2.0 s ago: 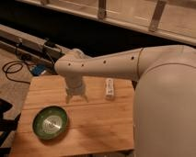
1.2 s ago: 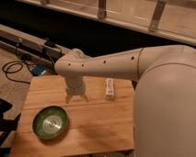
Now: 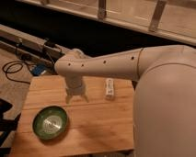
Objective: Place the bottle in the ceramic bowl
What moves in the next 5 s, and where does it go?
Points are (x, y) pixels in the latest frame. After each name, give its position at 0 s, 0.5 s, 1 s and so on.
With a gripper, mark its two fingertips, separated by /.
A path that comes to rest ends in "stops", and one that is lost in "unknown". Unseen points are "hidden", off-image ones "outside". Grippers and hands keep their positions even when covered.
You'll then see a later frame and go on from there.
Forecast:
robot's right gripper: (69, 103)/(88, 101) (71, 98)/(90, 95) (84, 81)/(101, 77) (97, 76)/(114, 74) (95, 76)/(112, 74) (91, 77)/(107, 73) (104, 80)/(119, 78) (110, 87)/(126, 87) (109, 87)/(125, 87) (101, 86)/(117, 85) (101, 90)/(116, 88)

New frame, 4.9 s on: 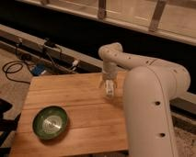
clear plastic bottle with white label: (110, 88) (110, 88) (110, 88) (110, 88) (107, 88) (105, 87) (103, 84) (97, 86) (94, 91) (88, 95) (74, 103)
robot's right gripper: (100, 89)/(115, 88) (103, 92)/(117, 91) (104, 96)/(118, 96) (102, 96)/(115, 97) (104, 97)/(107, 97) (105, 96)/(106, 96) (105, 89)/(106, 89) (99, 94)/(100, 93) (96, 98)/(98, 98) (96, 99)/(97, 98) (81, 106)/(82, 105)

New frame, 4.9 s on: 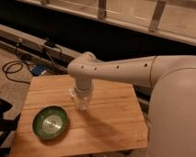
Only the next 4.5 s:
clear plastic bottle with white label: (78, 100) (57, 116) (42, 129) (49, 123) (56, 117) (59, 111) (52, 116) (47, 121) (53, 121) (59, 122)
robot's right gripper: (84, 103)/(85, 103) (65, 119)/(66, 118) (51, 132)/(53, 128) (47, 137)/(57, 123) (64, 120)/(65, 118) (66, 114)/(67, 113) (54, 124)/(55, 122) (50, 131)/(60, 116) (47, 135)/(62, 112) (47, 135)/(62, 112)

